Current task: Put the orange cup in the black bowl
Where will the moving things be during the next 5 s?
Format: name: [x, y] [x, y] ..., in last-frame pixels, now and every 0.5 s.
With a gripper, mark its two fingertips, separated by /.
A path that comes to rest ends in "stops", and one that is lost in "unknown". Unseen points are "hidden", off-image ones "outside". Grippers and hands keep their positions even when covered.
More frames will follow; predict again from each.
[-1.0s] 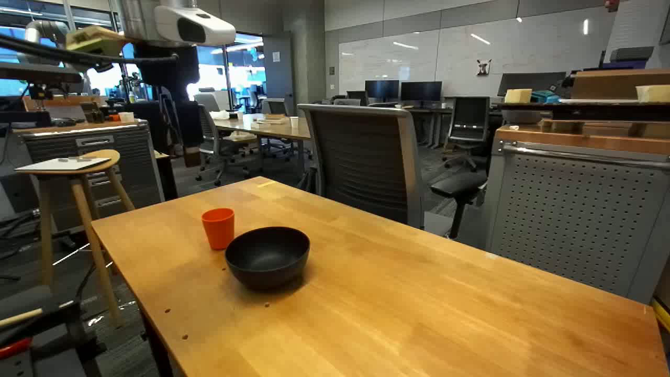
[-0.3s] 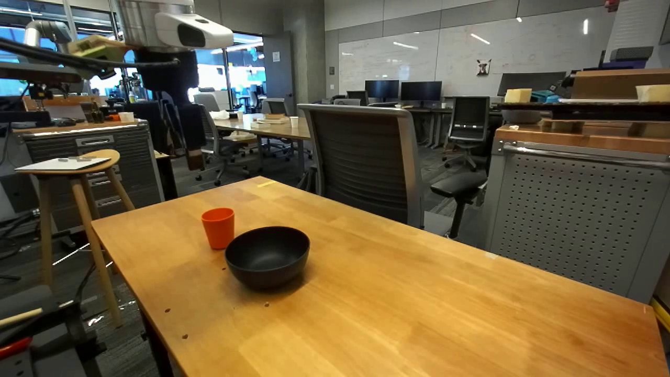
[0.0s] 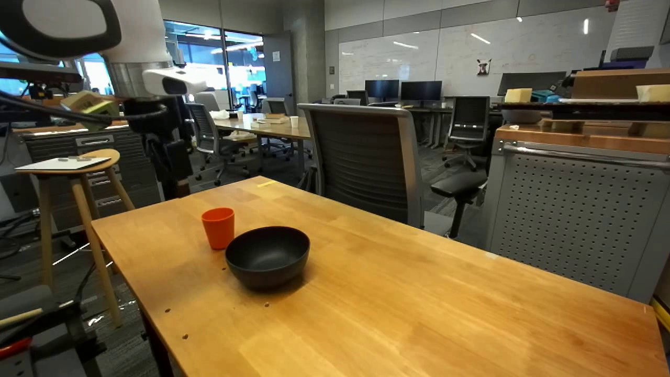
orange cup: [219, 228] [219, 228] [219, 228] [219, 228] [216, 225] [226, 208] [254, 176] [282, 164] [300, 197] [250, 249] [220, 253]
black bowl: [268, 258] [268, 258] [268, 258] [268, 258] [268, 258] [268, 258] [268, 258] [268, 258] [268, 258] [260, 261] [237, 269]
gripper: [185, 195]/[166, 181] [177, 211]/[151, 206] [192, 192]/[163, 195] [198, 207]/[168, 214] [207, 221]/[188, 226] [215, 221]/[213, 221] [239, 194]/[237, 195] [280, 149]/[278, 150] [299, 198]/[297, 199] [242, 255]/[241, 255] [213, 249]/[212, 249]

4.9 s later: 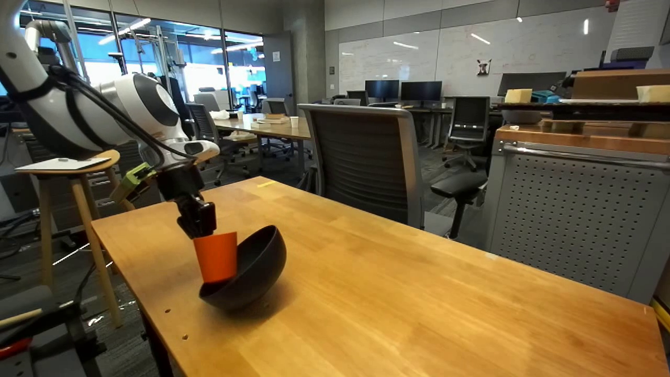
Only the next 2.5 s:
orange cup: [217, 257] [229, 242] [233, 248] [223, 256] stops
black bowl: [244, 268] [220, 270] [213, 271] stops
gripper: [214, 254]/[213, 254] [222, 237]/[221, 237] [236, 240]/[234, 240] [212, 256]/[209, 254] [218, 204]/[198, 198] [216, 135]/[187, 133]

